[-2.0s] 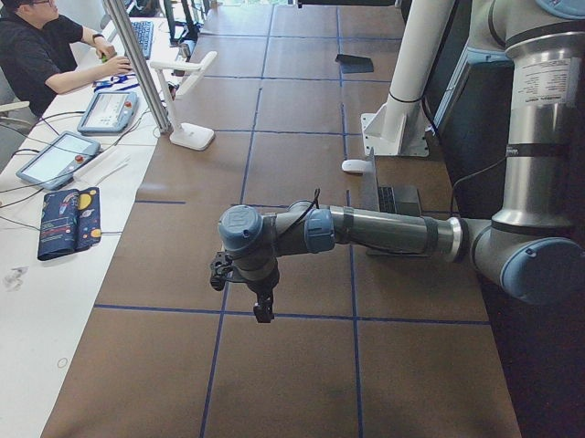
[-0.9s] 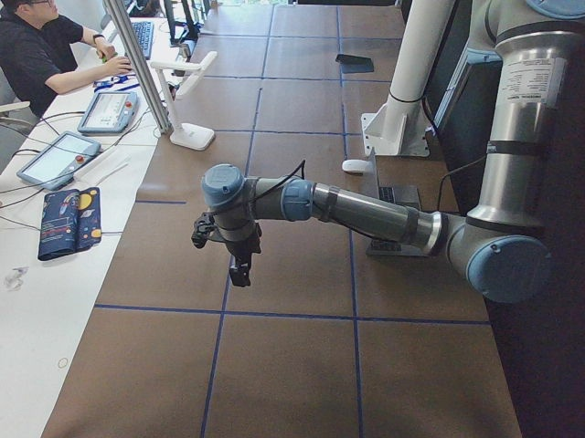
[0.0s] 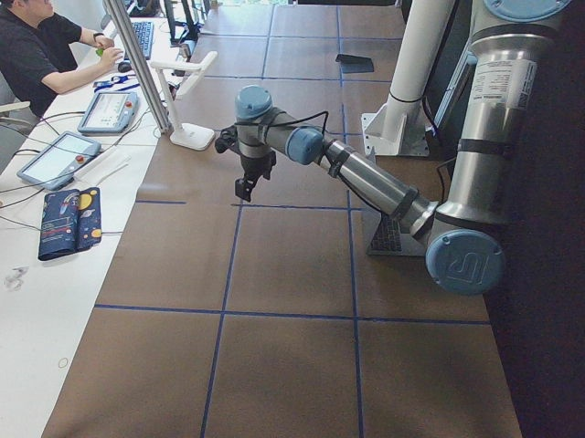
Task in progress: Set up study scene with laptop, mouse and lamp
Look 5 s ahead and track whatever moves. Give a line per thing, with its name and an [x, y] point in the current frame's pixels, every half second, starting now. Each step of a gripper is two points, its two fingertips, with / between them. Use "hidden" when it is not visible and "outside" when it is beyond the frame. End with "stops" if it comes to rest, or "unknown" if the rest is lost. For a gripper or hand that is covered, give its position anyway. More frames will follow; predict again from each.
grey open laptop: [393, 215] [393, 215] [393, 215] [393, 215] [393, 215] [393, 215] [396, 213] [399, 211] [382, 213] [346, 219] [322, 202]
robot's left gripper: [250, 197]/[268, 177] [302, 154]/[325, 140] [339, 144]/[365, 134] [345, 163]/[372, 156] [352, 173]/[380, 168] [355, 181]/[381, 175] [359, 186]/[378, 182] [367, 184]/[369, 183] [355, 179]/[357, 178] [318, 175]/[320, 175] [279, 161]/[280, 161]

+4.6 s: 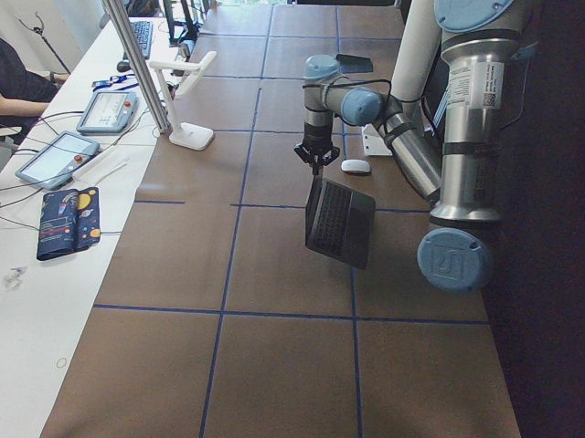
grey open laptop: [339, 220] [318, 197] [297, 174] [280, 157] [272, 154] [265, 151] [259, 149] stops
robot's left gripper: [310, 172]/[312, 173] [273, 158]/[274, 158] [255, 137]/[256, 137] [250, 119]/[251, 119] [247, 113]/[248, 113] [240, 114]/[242, 114] [233, 117]/[234, 117] [223, 111]/[236, 112] [229, 125]/[246, 124] [242, 152]/[266, 141] [260, 196]/[274, 177]

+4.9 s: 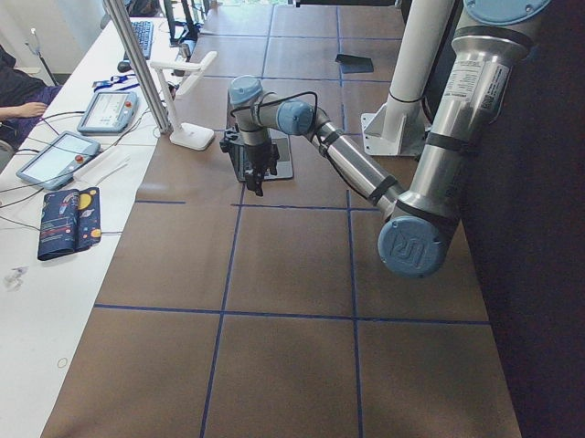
black mouse pad: [356, 63] [356, 63] [356, 63] [356, 63] [356, 63] [356, 63] [356, 63] [351, 65] [338, 70] [307, 82] [282, 94]
robot's left gripper: [259, 191]/[273, 172] [266, 230]/[277, 208] [271, 255]/[282, 230] [271, 256]/[282, 231] [271, 256]/[282, 231] [271, 255]/[282, 230] [271, 254]/[282, 228] [272, 254]/[282, 228] [272, 253]/[282, 227] [273, 250]/[283, 224] [272, 248]/[282, 222]
robot's right gripper: [298, 7]/[296, 0] [312, 19]/[311, 13] [327, 37]/[327, 31] [337, 52]/[336, 46] [343, 55]/[342, 48] [345, 57]/[344, 52] [345, 57]/[344, 55] [343, 57]/[343, 57] [327, 62]/[327, 62] [298, 73]/[298, 73] [266, 87]/[266, 87]

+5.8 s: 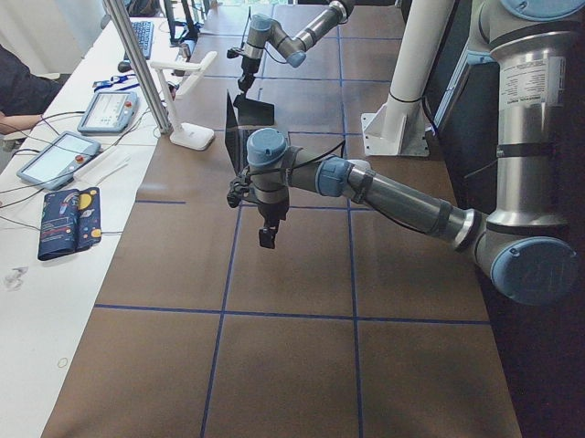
robot's left gripper: [272, 247]/[282, 221] [271, 246]/[282, 220] [272, 223]/[280, 198] [293, 186]/[298, 164] [324, 166]/[325, 148] [353, 161]/[354, 145] [358, 166]/[357, 149] [358, 167]/[356, 151] stops
robot's right gripper: [244, 101]/[244, 101] [245, 102]/[249, 100] [246, 78]/[251, 69] [258, 40]/[256, 30] [282, 5]/outside outside stops

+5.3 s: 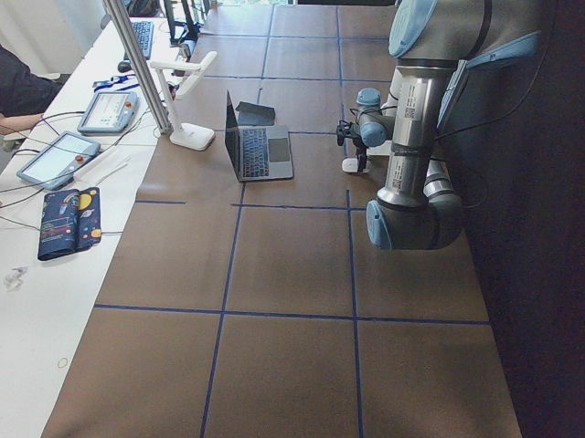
white computer mouse: [356, 166] [356, 166] [356, 165] [356, 165] [345, 153] [333, 139] [306, 123] [288, 115] [271, 109] [256, 105] [256, 108]
robot's left gripper: [360, 171]/[358, 155] [359, 171]/[358, 155] [359, 172]/[358, 156] [360, 172]/[358, 158] [357, 168]/[356, 157] [341, 150]/[339, 139] [314, 132]/[313, 122] [284, 119]/[283, 110] [265, 111]/[264, 102] [260, 111]/[260, 101] [263, 108]/[261, 94]

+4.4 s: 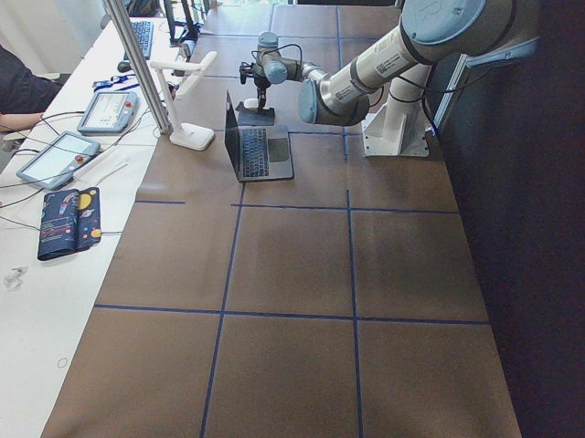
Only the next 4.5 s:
robot's left gripper: [260, 111]/[259, 102] [262, 109]/[261, 95] [265, 104]/[264, 90] [279, 124]/[280, 109] [285, 158]/[291, 142] [270, 210]/[280, 189] [281, 265]/[289, 238] [293, 304]/[300, 273] [299, 320]/[304, 286] [299, 319]/[303, 286]

